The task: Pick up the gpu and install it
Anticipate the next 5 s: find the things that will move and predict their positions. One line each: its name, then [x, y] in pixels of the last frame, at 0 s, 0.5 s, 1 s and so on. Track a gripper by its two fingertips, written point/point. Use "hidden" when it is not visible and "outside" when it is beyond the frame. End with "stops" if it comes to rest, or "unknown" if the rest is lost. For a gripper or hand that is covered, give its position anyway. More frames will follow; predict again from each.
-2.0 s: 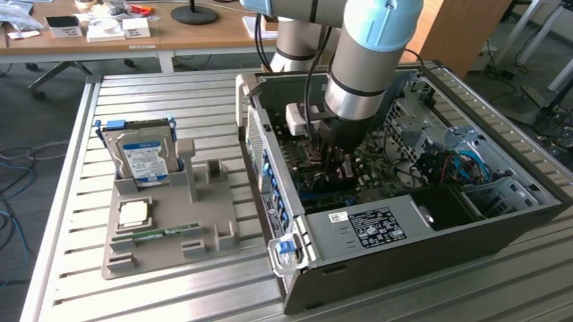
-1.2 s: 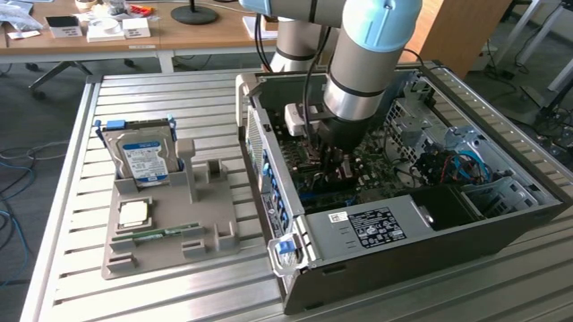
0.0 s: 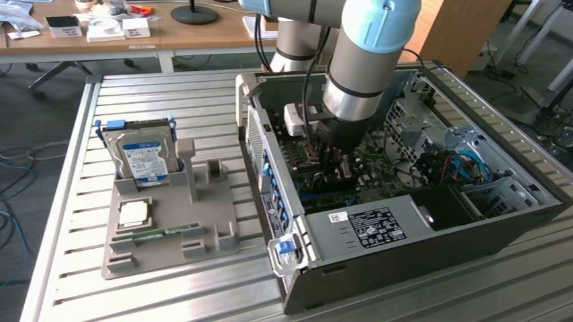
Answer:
gripper: [321, 176]/[324, 184] [322, 167]/[327, 181] [323, 163]/[328, 176] [325, 158]/[330, 172] [326, 154]/[331, 168] [327, 150]/[332, 164] stops

